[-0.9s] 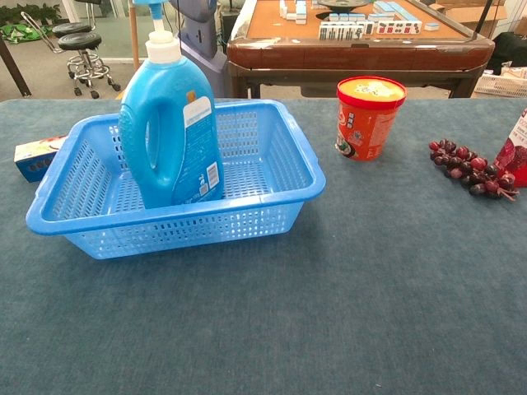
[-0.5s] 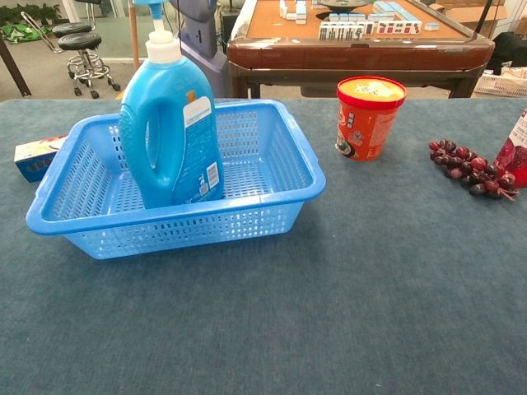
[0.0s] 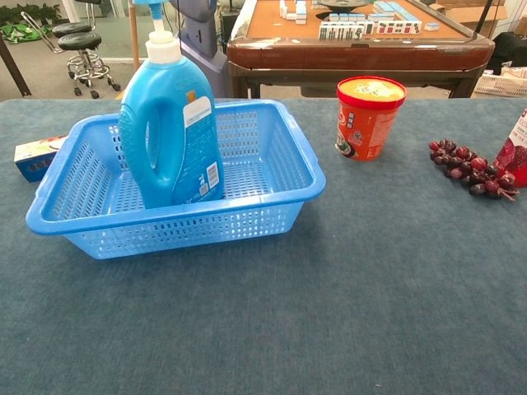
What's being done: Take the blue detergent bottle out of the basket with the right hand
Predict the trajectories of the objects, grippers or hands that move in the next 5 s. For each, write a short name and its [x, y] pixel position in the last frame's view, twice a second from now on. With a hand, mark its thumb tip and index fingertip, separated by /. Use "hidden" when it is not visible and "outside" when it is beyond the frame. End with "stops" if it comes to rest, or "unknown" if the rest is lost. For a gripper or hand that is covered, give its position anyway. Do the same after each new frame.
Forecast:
blue detergent bottle: [171, 132] [171, 132] [171, 132] [171, 132] [175, 135] [171, 124] [214, 59] [333, 36] [433, 114] [462, 175] [404, 189]
right robot hand: outside [418, 95]/[375, 39] [296, 108]/[259, 56] [217, 121]/[189, 71] [207, 141]/[182, 88] [190, 132]/[174, 79] [236, 54]/[224, 30] [366, 18]/[356, 10] [468, 106]/[457, 60] [498, 173]/[484, 116] [508, 142]/[463, 85]

